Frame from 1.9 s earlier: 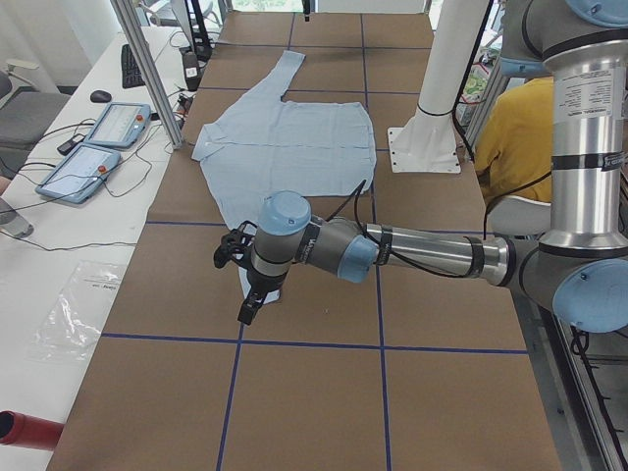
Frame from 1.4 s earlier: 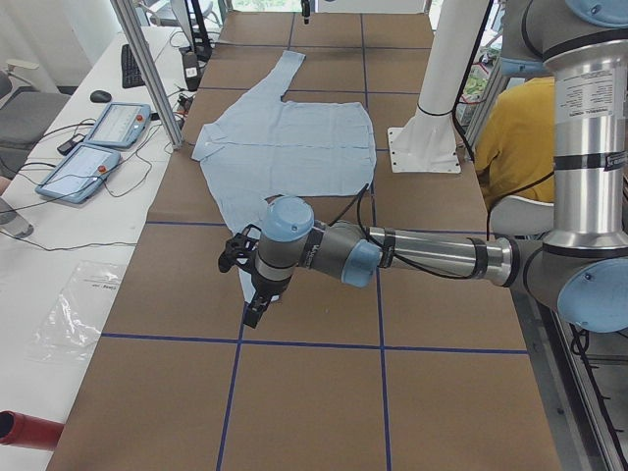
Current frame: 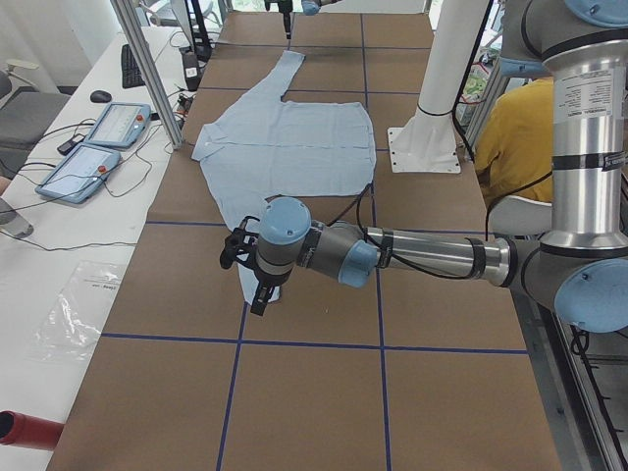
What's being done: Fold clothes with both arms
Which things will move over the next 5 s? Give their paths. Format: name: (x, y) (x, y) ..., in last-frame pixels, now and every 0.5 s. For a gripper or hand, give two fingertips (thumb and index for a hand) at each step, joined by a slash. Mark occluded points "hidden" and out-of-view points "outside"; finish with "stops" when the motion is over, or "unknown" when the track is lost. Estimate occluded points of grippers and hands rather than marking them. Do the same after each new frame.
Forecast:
robot's right gripper: (290, 40)/(289, 33) (286, 49)/(287, 42) (287, 54)/(289, 46) (288, 54)/(289, 46) (287, 54)/(288, 46) (287, 55)/(288, 48) (286, 55)/(286, 53) (282, 54)/(282, 54) (279, 60)/(279, 60) (262, 79)/(262, 79) (241, 113)/(241, 113)

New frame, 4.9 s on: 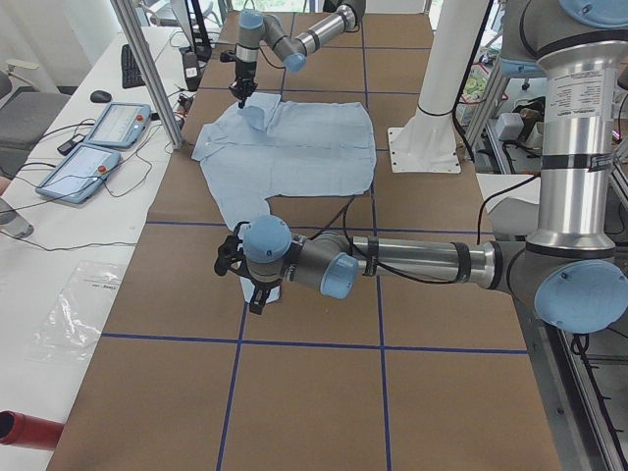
person's hand: outside outside outside outside outside outside (98, 80)/(93, 90) (101, 85)/(102, 93) (103, 89)/(109, 96) stops
robot's left gripper: (260, 304)/(273, 271) (260, 303)/(273, 271) (261, 302)/(274, 269) (262, 300)/(275, 268) (257, 313)/(267, 281) (259, 315)/(265, 286) (268, 308)/(274, 281) (268, 300)/(273, 274) (268, 305)/(274, 277) (272, 307)/(276, 280) (274, 304)/(277, 284)
robot's right gripper: (242, 107)/(242, 107) (241, 137)/(241, 137) (247, 148)/(248, 147) (244, 152)/(257, 150) (243, 137)/(260, 136) (248, 125)/(263, 124) (250, 126)/(265, 124) stops

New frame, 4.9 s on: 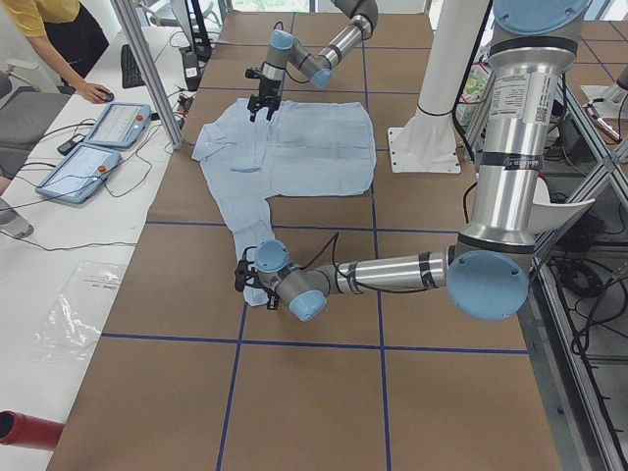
light blue shirt: (281, 164) (281, 162) (282, 158) (283, 153) stops
robot's left gripper: (274, 305)/(277, 283) (276, 273)/(276, 272) (263, 204)/(263, 203) (274, 142)/(274, 142) (275, 109)/(275, 109) (270, 97)/(269, 96) (280, 104)/(275, 88) (288, 105)/(281, 85) (293, 113)/(288, 93) (286, 118)/(282, 98) (278, 123)/(275, 102)
robot's right gripper: (252, 122)/(267, 121) (253, 122)/(268, 120) (252, 119)/(267, 118) (254, 106)/(267, 104) (255, 99)/(268, 97) (256, 96)/(268, 94) (257, 91)/(269, 89) (260, 91)/(272, 89) (294, 98)/(305, 94) (325, 102)/(337, 97) (342, 104)/(354, 99)

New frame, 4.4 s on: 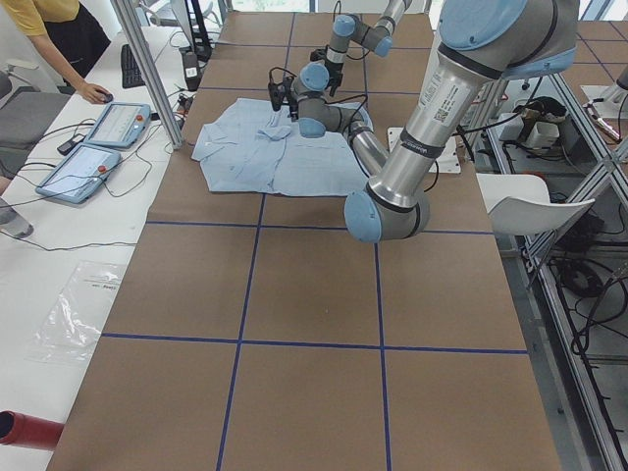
robot's left gripper: (290, 116)/(285, 96) (279, 122)/(276, 102) (276, 124)/(273, 103) (276, 125)/(273, 104) (276, 125)/(274, 104) (277, 124)/(274, 103) (278, 122)/(275, 100) (294, 133)/(290, 111) (329, 166)/(323, 146) (356, 181)/(348, 164) (366, 189)/(359, 175)
robot's right gripper: (317, 102)/(329, 97) (338, 102)/(351, 98) (348, 107)/(360, 102) (352, 107)/(360, 103) (355, 107)/(360, 105) (358, 107)/(361, 106) (361, 105)/(361, 105) (367, 97)/(367, 97) (374, 93)/(374, 93) stops

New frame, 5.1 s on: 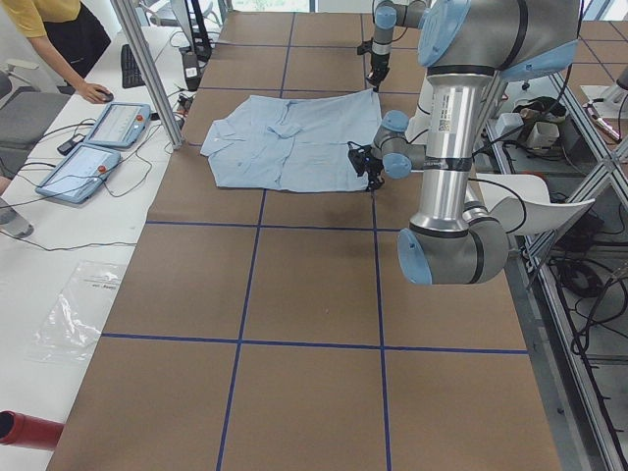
light blue shirt: (294, 143) (294, 143) (294, 143) (295, 143) (297, 140) (297, 139) (292, 140) (286, 141) (280, 142) (275, 143) (272, 143)
robot's left gripper: (367, 190)/(359, 176) (369, 190)/(363, 178) (372, 189)/(367, 180) (370, 184)/(370, 184) (378, 173)/(378, 172) (389, 159)/(389, 159) (368, 146)/(368, 146) (334, 137)/(334, 137) (312, 136)/(312, 136) (287, 147)/(286, 147) (265, 151)/(265, 151)
robot's right gripper: (375, 92)/(375, 92) (375, 92)/(375, 92) (375, 92)/(375, 92) (375, 92)/(375, 92) (374, 91)/(374, 91) (375, 89)/(375, 89) (357, 80)/(357, 80) (339, 68)/(339, 68) (321, 71)/(321, 71) (296, 73)/(296, 73) (279, 69)/(279, 69)

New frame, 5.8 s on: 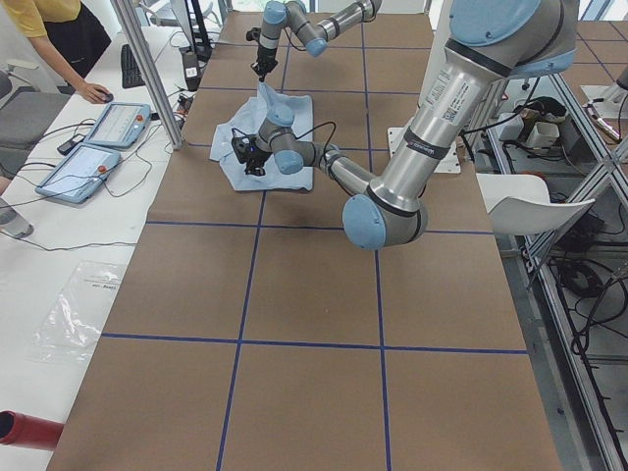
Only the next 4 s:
robot's left gripper: (247, 173)/(247, 172) (243, 174)/(243, 174) (241, 177)/(241, 177) (240, 180)/(240, 179) (237, 185)/(232, 172) (236, 180)/(231, 158) stops
robot's right gripper: (262, 81)/(262, 81) (258, 87)/(258, 87) (258, 89)/(258, 89) (257, 91)/(257, 91) (249, 90)/(260, 87) (273, 86)/(287, 83) (287, 93)/(302, 91) (294, 100)/(309, 99) (298, 101)/(311, 99)

